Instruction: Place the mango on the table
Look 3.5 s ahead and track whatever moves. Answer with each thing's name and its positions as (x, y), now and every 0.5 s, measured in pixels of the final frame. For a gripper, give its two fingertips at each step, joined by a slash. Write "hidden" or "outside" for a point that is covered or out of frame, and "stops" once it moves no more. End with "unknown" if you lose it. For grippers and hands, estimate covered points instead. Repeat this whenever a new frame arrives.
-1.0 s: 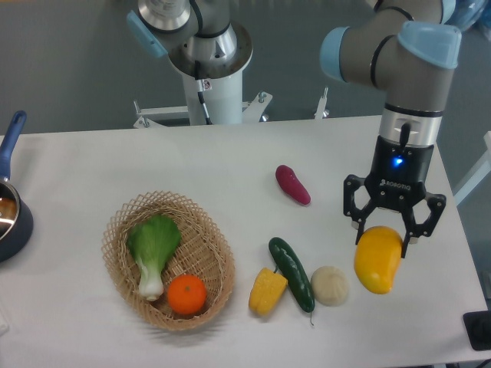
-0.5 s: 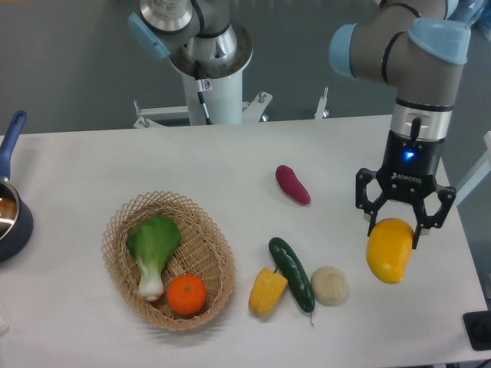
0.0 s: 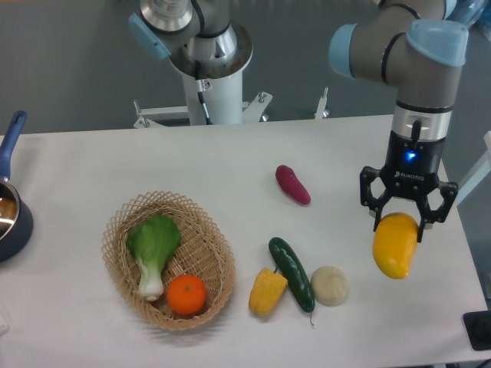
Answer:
yellow mango: (395, 245) (364, 238) (341, 235) (329, 235) (322, 235) stops
gripper: (403, 240)/(386, 236) (379, 231)/(364, 227) (354, 230)/(344, 222) (347, 231)/(336, 223) (337, 231)/(326, 222) (345, 237)/(315, 212) (388, 242)/(350, 218) (478, 208)/(422, 194)

